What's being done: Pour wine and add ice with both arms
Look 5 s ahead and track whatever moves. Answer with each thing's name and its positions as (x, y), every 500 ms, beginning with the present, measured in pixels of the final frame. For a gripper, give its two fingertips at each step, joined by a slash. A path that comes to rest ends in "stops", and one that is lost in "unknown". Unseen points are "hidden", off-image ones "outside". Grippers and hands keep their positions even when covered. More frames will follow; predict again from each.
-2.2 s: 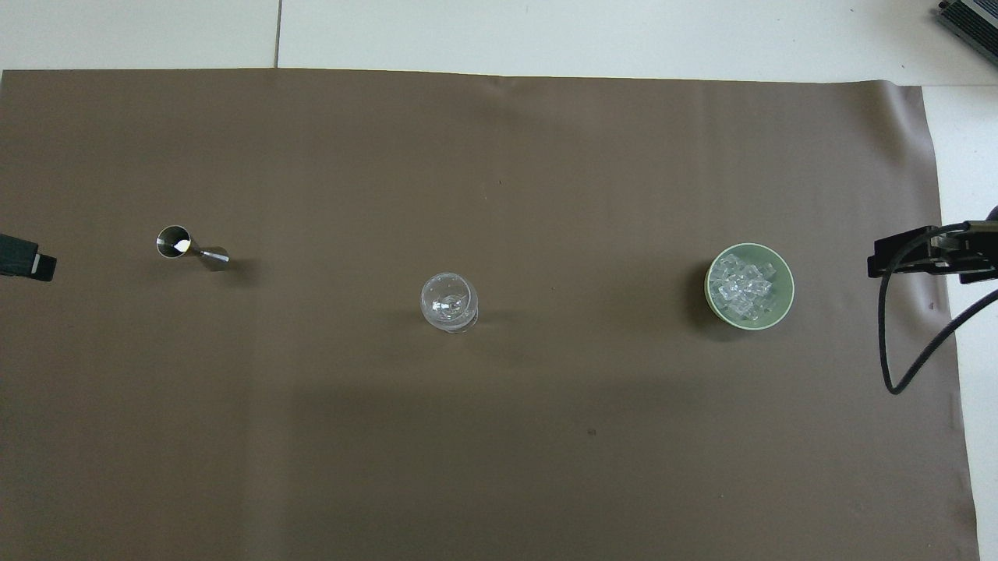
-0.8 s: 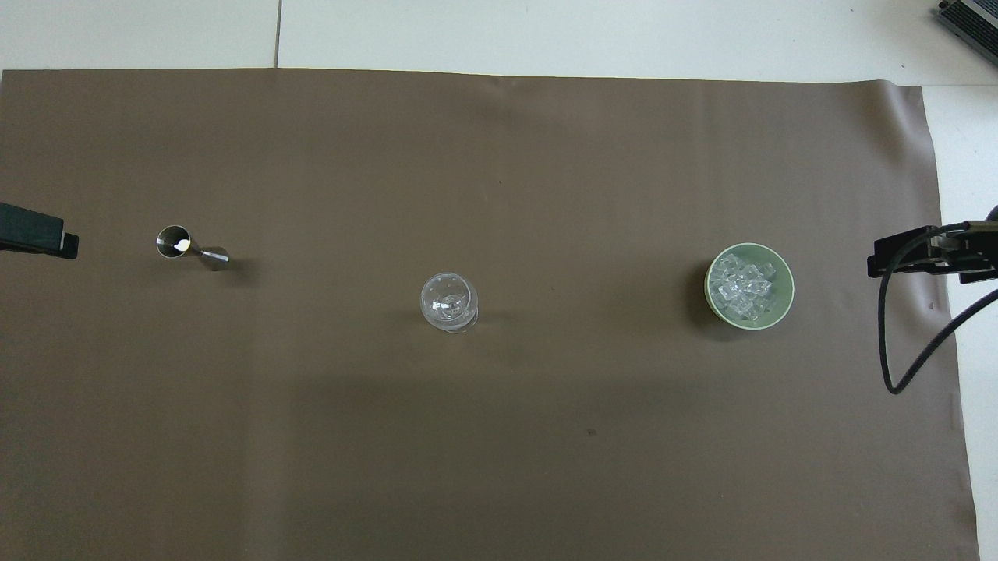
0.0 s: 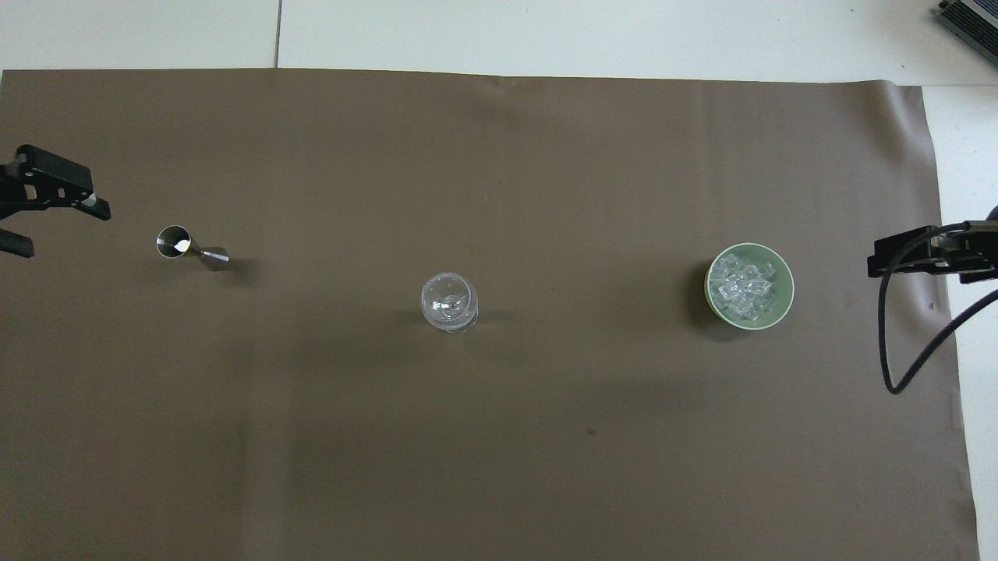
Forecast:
robot's left gripper: (92, 214)/(21, 252) (97, 192)/(56, 257) (74, 184)/(61, 256) (96, 183)/(91, 251) (87, 200)/(89, 257) (130, 216)/(132, 275) (146, 231)/(149, 289) (158, 237)/(165, 292) (167, 244)/(176, 299) (174, 246)/(185, 300) (176, 241)/(188, 294)

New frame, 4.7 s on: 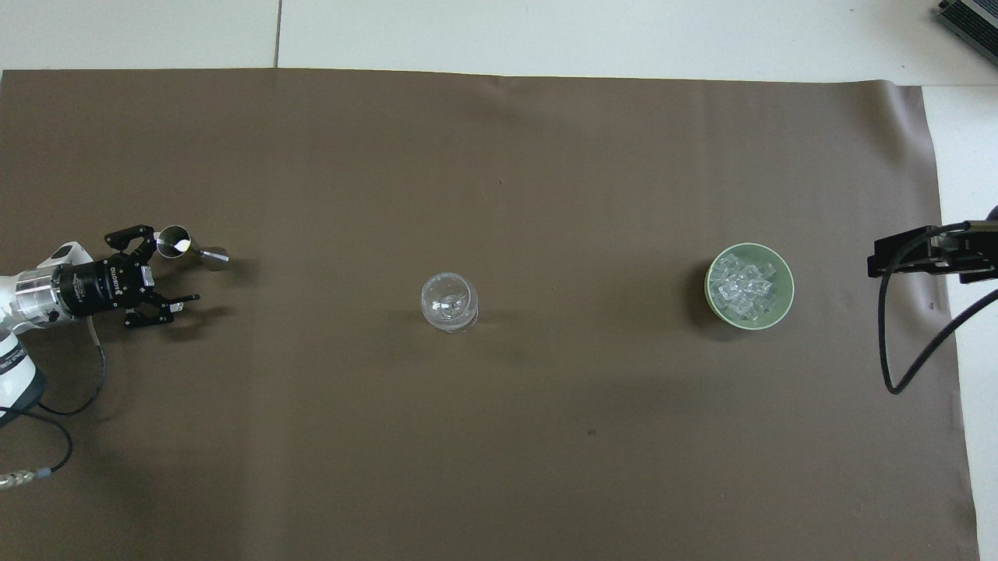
steel jigger: (192, 248) (192, 248) (192, 248) (192, 248) (192, 248) (192, 248) (191, 247) (189, 246) (186, 241) (183, 230) (191, 218)
robot's left gripper: (177, 244)/(189, 298) (176, 239)/(187, 290) (180, 237)/(190, 285) (189, 233)/(198, 279) (188, 233)/(198, 278) (191, 237)/(199, 269) (192, 243)/(196, 259) (192, 243)/(196, 258) (189, 238)/(192, 252) (188, 226)/(191, 241) (194, 216)/(197, 233)

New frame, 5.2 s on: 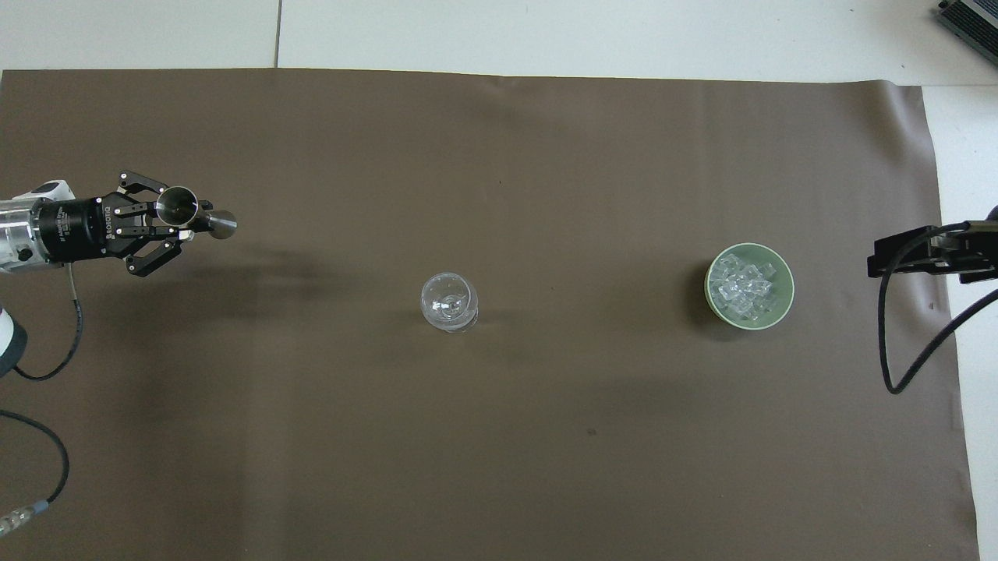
steel jigger: (195, 214) (220, 203) (263, 217) (314, 241) (354, 254) (384, 265) (401, 274) (409, 277) (410, 279) (407, 269) (408, 257)
robot's left gripper: (202, 210)/(204, 227) (226, 194)/(227, 213) (270, 211)/(271, 230) (318, 237)/(319, 256) (359, 251)/(360, 269) (386, 259)/(387, 277) (396, 265)/(397, 283) (408, 262)/(408, 280) (411, 261)/(411, 279) (401, 250)/(400, 268) (406, 240)/(404, 257)

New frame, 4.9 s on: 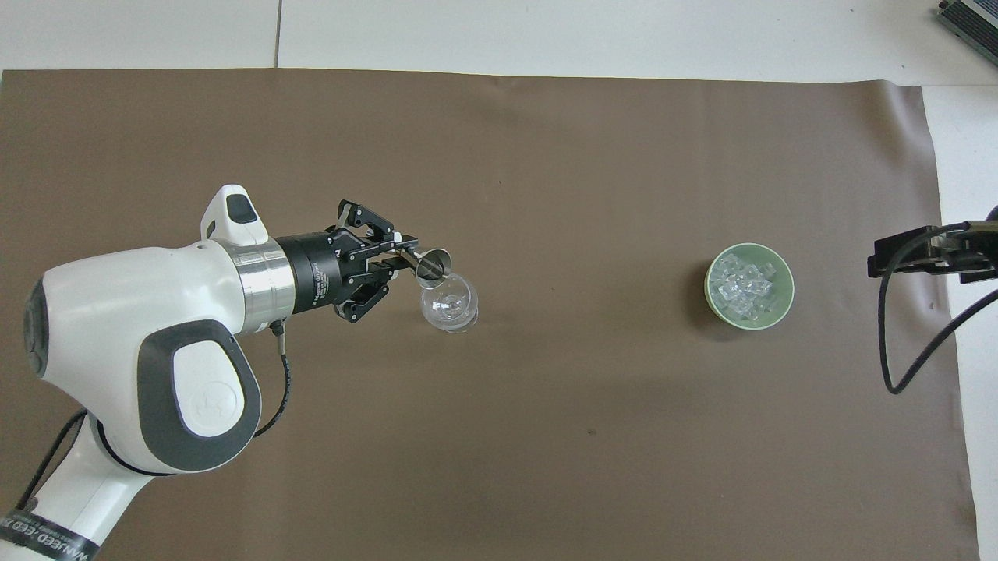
steel jigger: (409, 257) (407, 260) (405, 256) (401, 253) (399, 251) (398, 249) (395, 246) (395, 243) (399, 233) (402, 225) (408, 221)
robot's left gripper: (405, 240)/(404, 257) (404, 242)/(401, 258) (400, 237)/(397, 252) (398, 237)/(393, 251) (397, 235)/(391, 249) (397, 236)/(389, 248) (394, 234)/(385, 246) (397, 232)/(387, 243) (401, 221)/(390, 231) (404, 213)/(393, 223) (411, 211)/(398, 219)

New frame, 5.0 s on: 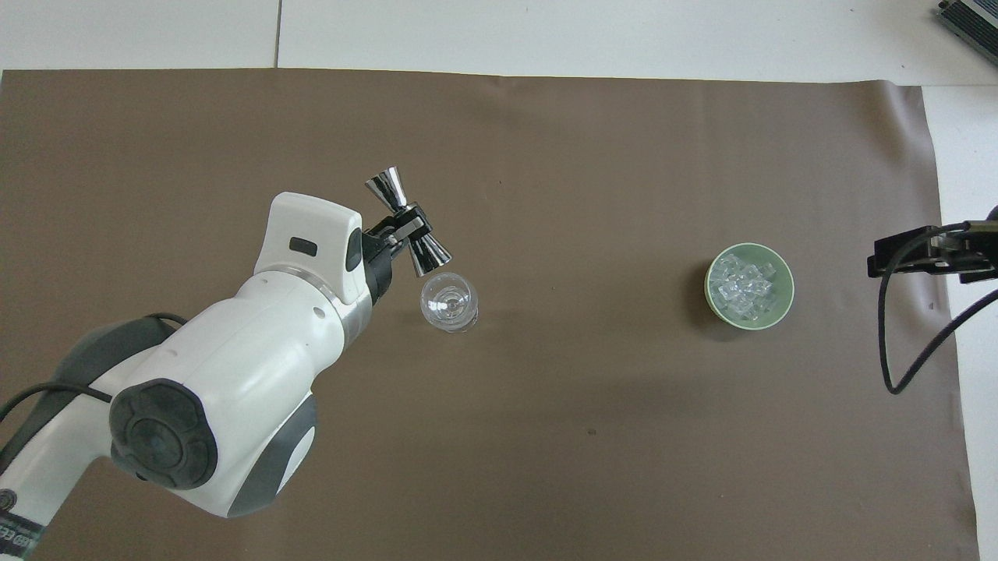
steel jigger: (409, 221) (416, 224) (405, 223) (379, 221) (340, 217) (283, 206) (227, 197) (199, 199) (169, 218) (157, 240) (170, 248)
robot's left gripper: (411, 210)/(398, 219) (419, 212)/(406, 220) (410, 215)/(397, 223) (382, 210)/(372, 222) (338, 197)/(332, 213) (276, 195)/(275, 212) (218, 194)/(219, 211) (192, 198)/(195, 214) (176, 215)/(178, 229) (162, 244)/(164, 258) (177, 251)/(179, 264)

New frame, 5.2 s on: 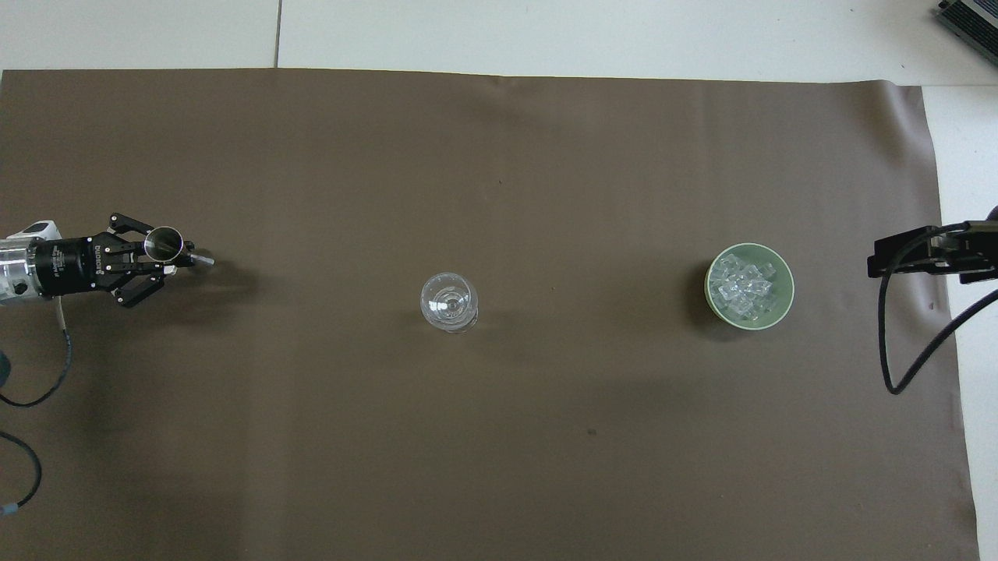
robot's left gripper: (184, 250)/(186, 264) (188, 248)/(189, 262) (198, 253)/(199, 266) (199, 256)/(200, 269) (199, 257)/(200, 270) (195, 258)/(197, 281) (161, 248)/(163, 301) (130, 233)/(127, 291) (74, 204)/(65, 269) (50, 175)/(24, 240) (53, 163)/(4, 218)

